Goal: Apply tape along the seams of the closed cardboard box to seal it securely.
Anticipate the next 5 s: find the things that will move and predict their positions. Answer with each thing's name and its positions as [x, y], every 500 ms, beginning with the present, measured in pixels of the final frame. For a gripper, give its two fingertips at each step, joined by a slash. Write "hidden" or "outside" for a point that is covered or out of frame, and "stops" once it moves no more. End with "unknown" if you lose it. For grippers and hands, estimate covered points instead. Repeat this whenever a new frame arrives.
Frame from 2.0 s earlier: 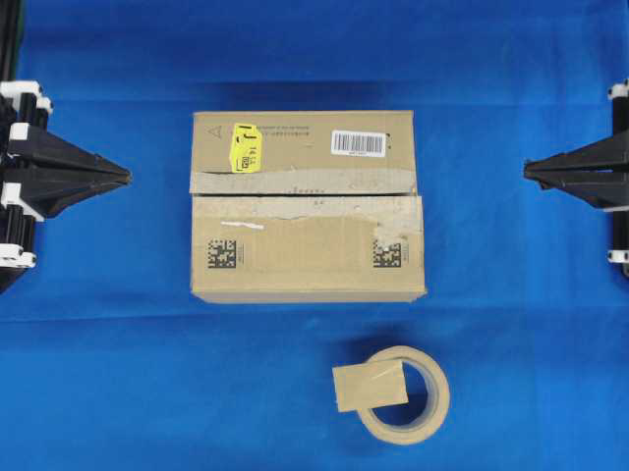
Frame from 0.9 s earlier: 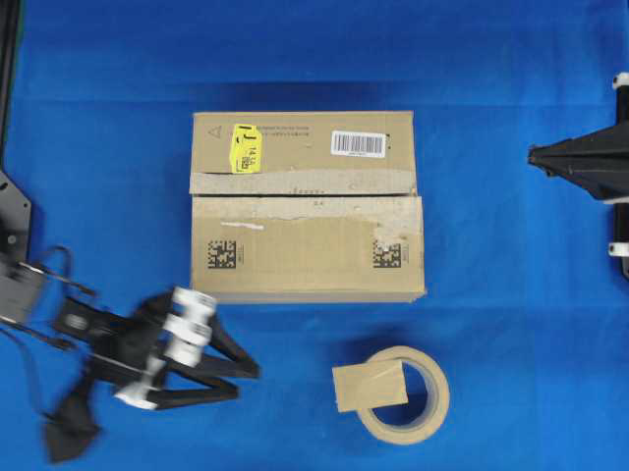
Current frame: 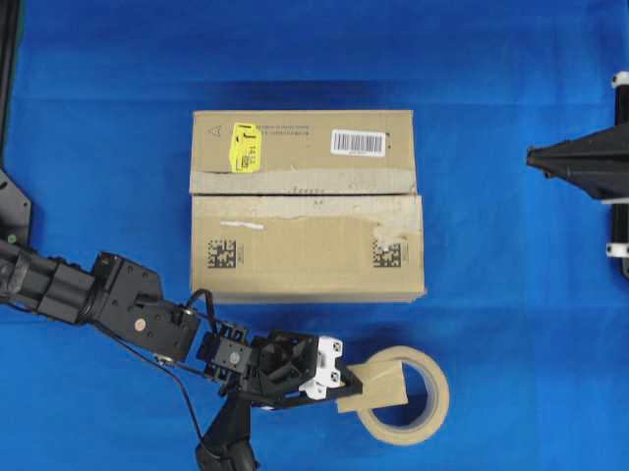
strip of tan tape: [371, 386] [369, 389] [339, 364] [354, 281] [355, 215] [343, 199] [327, 198] [320, 199] stops
robot's left gripper: [366, 398]/[339, 404] [348, 403]/[345, 403] [336, 384]/[333, 384] [346, 291]/[344, 291] [354, 221]/[352, 222] [341, 212]/[339, 212] [307, 209]/[304, 210] [298, 213]/[295, 213] stops
robot's right gripper: [549, 174]/[547, 150] [543, 177]/[541, 153] [545, 176]/[543, 152] [550, 169]/[548, 144] [550, 168]/[549, 143] [548, 170]/[547, 144] [539, 173]/[538, 148] [521, 175]/[519, 151] [444, 193]/[442, 119] [368, 204]/[368, 146] [338, 216]/[340, 164]

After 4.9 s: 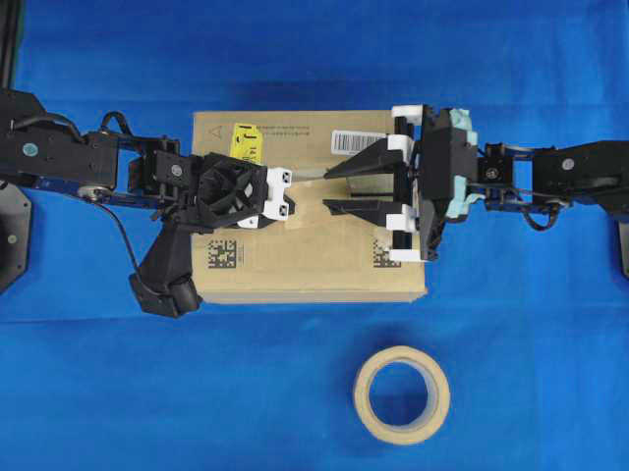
robot's left gripper: [296, 216]/[293, 217] [296, 215]/[293, 215] [296, 204]/[293, 205] [312, 195]/[279, 200] [308, 194]/[273, 202] [305, 194]/[270, 203] [295, 180]/[263, 190] [312, 147]/[299, 186] [317, 173]/[317, 178] [333, 185]/[333, 189] [298, 189]/[298, 193]
robot's right gripper: [338, 215]/[340, 163] [338, 223]/[341, 173] [339, 222]/[342, 173] [338, 219]/[343, 171] [340, 221]/[345, 173] [342, 222]/[347, 175] [344, 224]/[349, 177] [360, 214]/[362, 159] [343, 166]/[344, 147] [307, 173]/[309, 155] [316, 197]/[318, 180]

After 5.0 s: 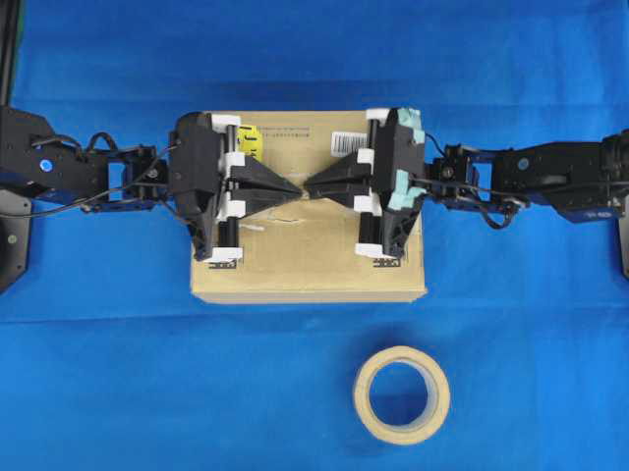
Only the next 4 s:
robot's left gripper: [294, 190]/[294, 193] [273, 195]/[273, 198] [280, 194]/[281, 198] [316, 216]/[316, 220] [290, 216]/[290, 220] [275, 214]/[275, 218] [266, 220]/[266, 224] [242, 225]/[242, 229] [173, 212]/[172, 216]
robot's right gripper: [318, 199]/[320, 183] [343, 209]/[345, 193] [354, 202]/[356, 185] [312, 180]/[314, 163] [305, 211]/[308, 195] [335, 238]/[338, 223] [361, 247]/[363, 231] [387, 236]/[387, 217] [495, 212]/[493, 191]

